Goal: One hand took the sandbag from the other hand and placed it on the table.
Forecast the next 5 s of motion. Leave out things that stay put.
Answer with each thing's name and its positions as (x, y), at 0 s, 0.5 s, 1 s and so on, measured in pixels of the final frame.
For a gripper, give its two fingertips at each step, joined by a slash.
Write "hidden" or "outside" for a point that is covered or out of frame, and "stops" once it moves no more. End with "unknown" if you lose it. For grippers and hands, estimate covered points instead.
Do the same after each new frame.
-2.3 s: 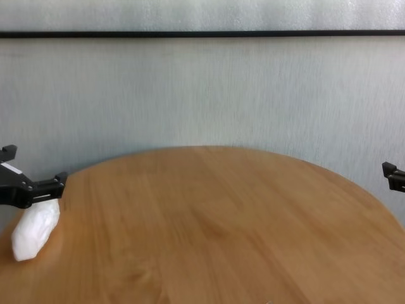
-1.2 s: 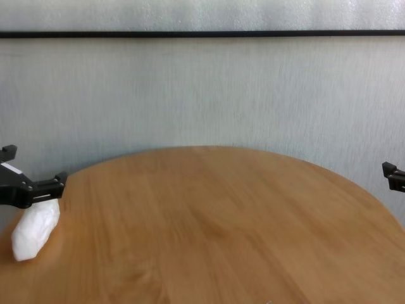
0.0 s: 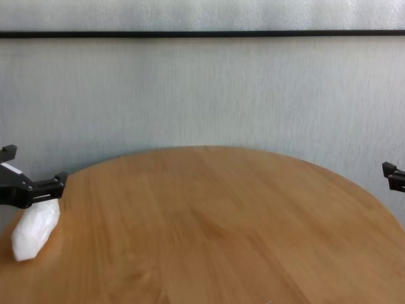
robot's left gripper: (19, 140)/(67, 165) (19, 140)/(67, 165) (14, 141)/(62, 166) outside/(47, 160) outside/(40, 160) outside/(47, 176) (5, 193)/(57, 197) (6, 206)/(58, 213) (4, 205)/(56, 213) outside/(51, 212) (1, 208)/(51, 215)

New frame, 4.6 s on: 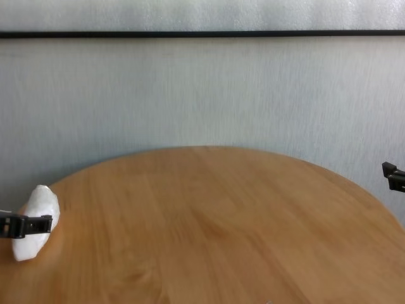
robot's left gripper: outside/(50, 213) (2, 208)/(52, 215) (6, 210)/(55, 216) (10, 212)/(58, 218) (13, 216)/(60, 222) (14, 219)/(61, 225) (16, 219)/(59, 225) (23, 220)/(53, 224) (27, 220)/(48, 223) stops

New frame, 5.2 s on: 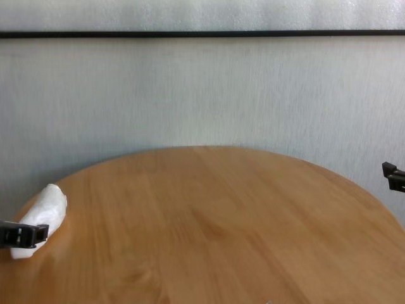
white plastic-wrapped sandbag: (40, 222) (40, 222) (40, 222) (46, 217) (59, 202) (86, 176) (114, 154) (141, 136) (167, 122) (193, 106) (220, 94)
robot's left gripper: (29, 220)/(45, 222) (29, 220)/(45, 222) (30, 220)/(46, 222) (34, 216)/(50, 218) (48, 199)/(63, 202) (72, 174)/(88, 177) (99, 151)/(114, 155) (127, 136)/(142, 140) (151, 121)/(167, 125) (175, 101)/(191, 104) (200, 88)/(217, 92)

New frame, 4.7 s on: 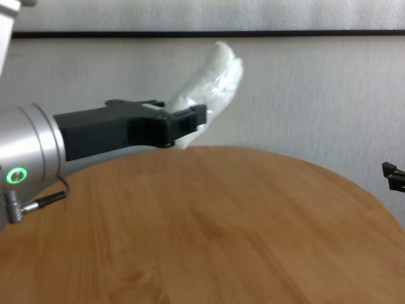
white plastic-wrapped sandbag: (205, 96) (230, 93) (247, 90) stops
robot's left gripper: (185, 94)/(201, 98) (209, 86)/(226, 90) (225, 82)/(243, 86) stops
robot's right gripper: (382, 166)/outside (382, 166)/outside (382, 166)/outside (382, 166)/outside (382, 166)/outside (382, 166)/outside (382, 166)/outside (382, 166)/outside (381, 160)/outside (382, 143)/outside (381, 126)/outside

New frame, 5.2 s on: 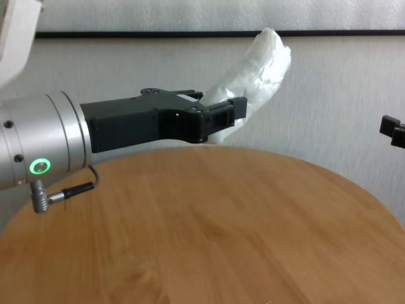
robot's right gripper: (379, 120)/outside (367, 111)/(403, 114) (356, 103)/(386, 119) (351, 87)/(373, 113) (346, 70)/(361, 106) (331, 54)/(340, 101) (312, 35)/(318, 88) (292, 20)/(299, 76) (275, 17)/(283, 74) (257, 26)/(267, 83) (242, 38)/(256, 91)

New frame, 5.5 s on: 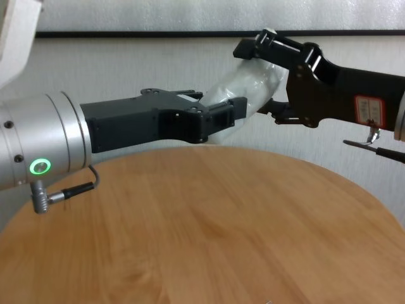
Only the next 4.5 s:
robot's left gripper: (225, 80)/(241, 85) (225, 80)/(241, 85) (225, 80)/(241, 85) (225, 80)/(242, 85) (225, 80)/(242, 85) (225, 80)/(242, 85) (225, 80)/(242, 85) (222, 79)/(247, 86) (215, 77)/(255, 88) (209, 75)/(257, 89)
robot's right gripper: (239, 42)/(253, 94) (240, 43)/(253, 90) (242, 49)/(251, 83) (243, 51)/(251, 81) (243, 51)/(251, 81) (243, 51)/(251, 81) (243, 50)/(251, 80) (243, 44)/(250, 75) stops

